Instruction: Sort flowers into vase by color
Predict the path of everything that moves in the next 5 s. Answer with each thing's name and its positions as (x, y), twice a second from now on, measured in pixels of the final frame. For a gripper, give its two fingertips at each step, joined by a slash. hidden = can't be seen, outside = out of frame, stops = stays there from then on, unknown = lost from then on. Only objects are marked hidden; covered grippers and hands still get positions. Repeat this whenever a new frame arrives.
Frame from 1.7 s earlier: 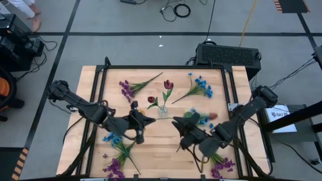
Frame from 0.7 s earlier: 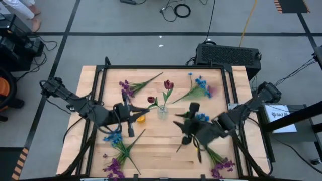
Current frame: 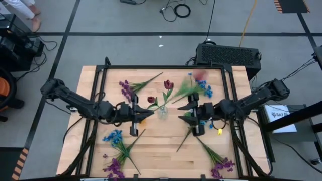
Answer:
dark red tulip: (184, 91) (193, 104) (197, 109) (197, 109) (191, 105) (180, 99) (176, 99) (173, 100) (172, 101) (171, 104) (169, 106)
robot's left gripper: (154, 112)/(154, 113) (164, 119)/(164, 120) (165, 120)/(165, 121) (165, 116)/(166, 120) (151, 119)/(151, 131) (144, 121)/(143, 134) stops
robot's right gripper: (178, 116)/(178, 109) (181, 118)/(179, 111) (182, 116)/(181, 111) (182, 113)/(182, 113) (182, 107)/(182, 107) (171, 99)/(171, 99) (169, 100)/(169, 100) (166, 101)/(166, 101) (166, 103)/(166, 101) (169, 106)/(170, 99) (183, 108)/(184, 100)

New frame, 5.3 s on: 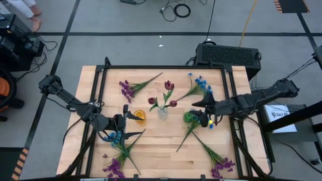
robot's left gripper: (144, 120)/(142, 133) (144, 120)/(143, 133) (144, 120)/(143, 133) (144, 120)/(143, 132) (144, 120)/(143, 133) (144, 120)/(143, 132) (143, 120)/(142, 132) (136, 112)/(138, 122) (130, 119)/(131, 125) (131, 122)/(132, 126) (134, 119)/(135, 123)
robot's right gripper: (190, 112)/(192, 106) (195, 120)/(198, 114) (196, 117)/(196, 115) (195, 117)/(195, 117) (192, 116)/(192, 116) (190, 113)/(190, 113) (190, 119)/(190, 119) stops

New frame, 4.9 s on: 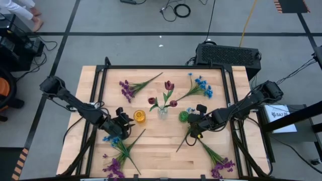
robot's left gripper: (134, 120)/(135, 125) (135, 114)/(136, 118) (140, 123)/(141, 127) (143, 121)/(144, 125) (143, 120)/(144, 124) (142, 121)/(143, 125) (140, 129)/(139, 133) (139, 124)/(139, 128) stops
robot's right gripper: (190, 121)/(190, 121) (190, 121)/(190, 121) (190, 121)/(190, 121) (188, 122)/(188, 122) (186, 121)/(186, 121) (186, 117)/(186, 117) (193, 116)/(193, 116) (196, 97)/(196, 97) (194, 91)/(196, 91) (190, 92)/(196, 91) (190, 90)/(198, 90)

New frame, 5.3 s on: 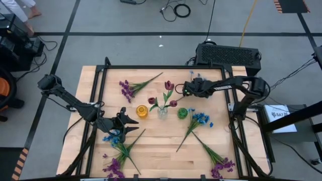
blue flower bunch: (197, 88) (196, 84) (196, 84) (196, 85) (195, 84) (195, 77) (204, 64) (201, 67) (193, 78) (179, 103) (165, 125)
robot's left gripper: (139, 124)/(139, 128) (139, 124)/(139, 128) (139, 124)/(139, 128) (138, 125)/(138, 130) (138, 125)/(138, 130) (138, 125)/(138, 129) (139, 125)/(139, 129) (141, 123)/(141, 128) (149, 120)/(149, 126) (161, 123)/(161, 136) (169, 126)/(170, 139)
robot's right gripper: (192, 90)/(199, 90) (193, 88)/(198, 86) (194, 85)/(201, 84) (191, 88)/(200, 88) (193, 87)/(196, 88) (196, 83)/(196, 83) (204, 71)/(205, 71) (200, 75)/(200, 75) (192, 89)/(192, 89) (186, 111)/(186, 111) (166, 131)/(166, 130)

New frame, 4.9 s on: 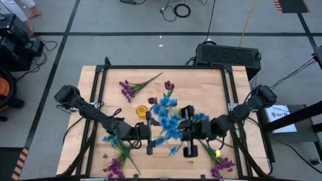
blue flower bunch: (167, 123) (158, 129) (156, 128) (157, 125) (163, 120) (163, 119) (163, 121) (165, 117) (185, 98) (188, 85) (185, 84)
robot's left gripper: (169, 125)/(170, 138) (170, 132)/(169, 143) (170, 137)/(169, 142) (170, 137)/(170, 138) (169, 134)/(169, 135) (170, 131)/(170, 132) (170, 131)/(170, 132) (170, 129)/(170, 134) (162, 125)/(162, 135) (158, 124)/(158, 133) (158, 123)/(158, 132)
robot's right gripper: (169, 128)/(169, 128) (163, 132)/(164, 131) (161, 131)/(161, 130) (160, 131)/(160, 130) (165, 129)/(166, 123) (165, 129)/(166, 120) (166, 125)/(166, 124) (168, 122)/(168, 122) (185, 108)/(185, 108) (188, 94)/(188, 94) (185, 94)/(185, 94)

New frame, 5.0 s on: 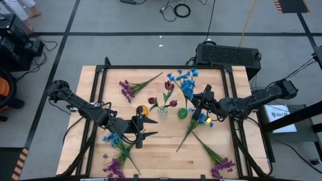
blue flower bunch: (185, 84) (179, 85) (176, 86) (176, 86) (176, 87) (176, 88) (177, 91) (178, 94) stops
robot's left gripper: (158, 123)/(158, 132) (158, 123)/(158, 132) (158, 123)/(158, 132) (158, 123)/(158, 132) (158, 123)/(158, 132) (157, 123)/(158, 132) (157, 123)/(157, 132) (157, 123)/(157, 132) (157, 123)/(157, 132) (155, 125)/(155, 135) (152, 139)/(151, 148)
robot's right gripper: (185, 94)/(185, 94) (181, 94)/(181, 94) (178, 95)/(178, 95) (178, 95)/(178, 94) (178, 95)/(178, 94) (178, 95)/(178, 95) (177, 99)/(178, 97) (179, 103)/(182, 98) (185, 103)/(188, 95) (192, 112)/(195, 106) (191, 134)/(192, 128)

